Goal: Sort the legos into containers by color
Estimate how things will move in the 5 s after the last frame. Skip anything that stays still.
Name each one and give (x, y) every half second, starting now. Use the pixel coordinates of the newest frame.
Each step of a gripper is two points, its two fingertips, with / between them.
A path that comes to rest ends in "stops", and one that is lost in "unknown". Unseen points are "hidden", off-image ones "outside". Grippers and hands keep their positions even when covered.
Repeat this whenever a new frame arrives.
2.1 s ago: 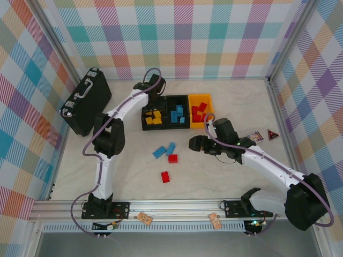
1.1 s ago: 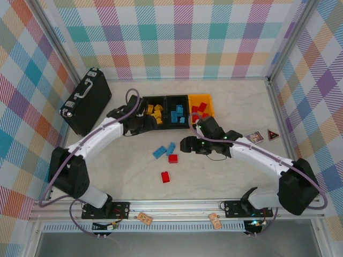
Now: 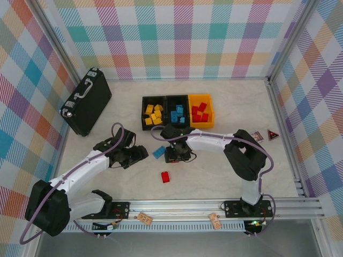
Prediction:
square red lego brick: (174, 158) hidden hidden hidden (200, 110) (199, 107) (198, 104) stops
robot's left gripper: (134, 162)/(145, 156) (137, 161)/(148, 155) (154, 155)/(165, 150) (166, 149)/(177, 145) (165, 149)/(175, 145) (162, 151)/(172, 147) (158, 151)/(169, 147) (146, 160)/(158, 156) (137, 168)/(148, 163) (131, 175)/(142, 168) (130, 179)/(141, 171)
robot's right gripper: (170, 160)/(179, 159) (174, 158)/(181, 157) (189, 140)/(196, 140) (200, 120)/(207, 121) (196, 106)/(203, 108) (193, 104)/(202, 108) (197, 112)/(206, 115) (188, 134)/(198, 136) (174, 158)/(185, 157) (165, 174)/(175, 171) (160, 177)/(169, 173)

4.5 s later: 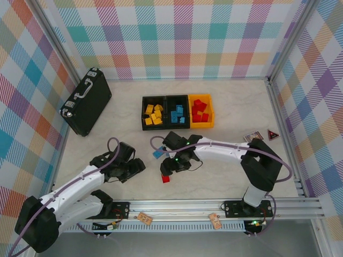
oblong red lego brick: (165, 177) (169, 172) (174, 168) (183, 153) (200, 121) (201, 110) stops
long blue lego brick: (170, 149) (170, 149) (170, 149) (170, 149) (170, 149) (170, 149) (170, 149) (171, 149) (171, 149) (171, 149) (173, 137)
robot's left gripper: (131, 175)/(142, 168) (130, 179)/(141, 171) (133, 178)/(143, 171) (142, 171)/(153, 165) (162, 156)/(172, 152) (165, 154)/(176, 150) (162, 155)/(173, 151) (159, 150)/(171, 148) (165, 144)/(176, 145) (169, 146)/(175, 147) (174, 140)/(176, 140)
robot's right gripper: (165, 174)/(175, 171) (160, 177)/(169, 174) (166, 174)/(171, 172) (180, 152)/(185, 151) (200, 117)/(205, 117) (198, 107)/(203, 108) (198, 109)/(206, 110) (203, 123)/(211, 125) (205, 147)/(213, 150) (206, 154)/(214, 157) (205, 153)/(213, 156)

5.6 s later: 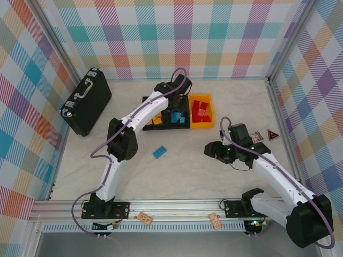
long blue lego brick: (159, 152) (159, 152) (159, 152) (159, 152) (159, 152) (159, 152) (160, 149) (170, 132) (178, 115) (181, 108) (182, 110)
robot's left gripper: (177, 108)/(179, 108) (171, 109)/(176, 108) (169, 111)/(177, 111) (160, 128)/(170, 128) (153, 144)/(166, 147) (152, 150)/(164, 153) (157, 152)/(161, 153) (168, 130)/(172, 130) (178, 114)/(182, 114) (180, 105)/(184, 104) (178, 108)/(186, 106)
robot's right gripper: (204, 152)/(212, 156) (204, 152)/(211, 155) (203, 152)/(211, 156) (196, 153)/(204, 155) (185, 159)/(194, 158) (185, 158)/(193, 157) (184, 157)/(193, 156) (193, 147)/(202, 148) (196, 145)/(205, 147) stops

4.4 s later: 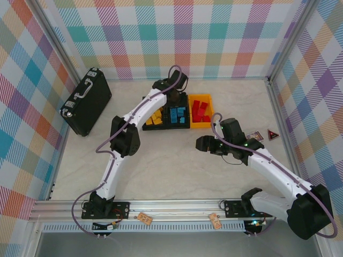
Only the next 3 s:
robot's left gripper: (179, 105)/(183, 104) (178, 108)/(186, 106) (173, 108)/(183, 106) (153, 117)/(171, 115) (123, 117)/(143, 113) (102, 125)/(122, 120) (99, 125)/(117, 120)
robot's right gripper: (196, 145)/(205, 147) (197, 145)/(206, 147) (198, 143)/(208, 145) (196, 133)/(213, 135) (210, 118)/(229, 120) (235, 121)/(255, 125) (231, 125)/(250, 127)

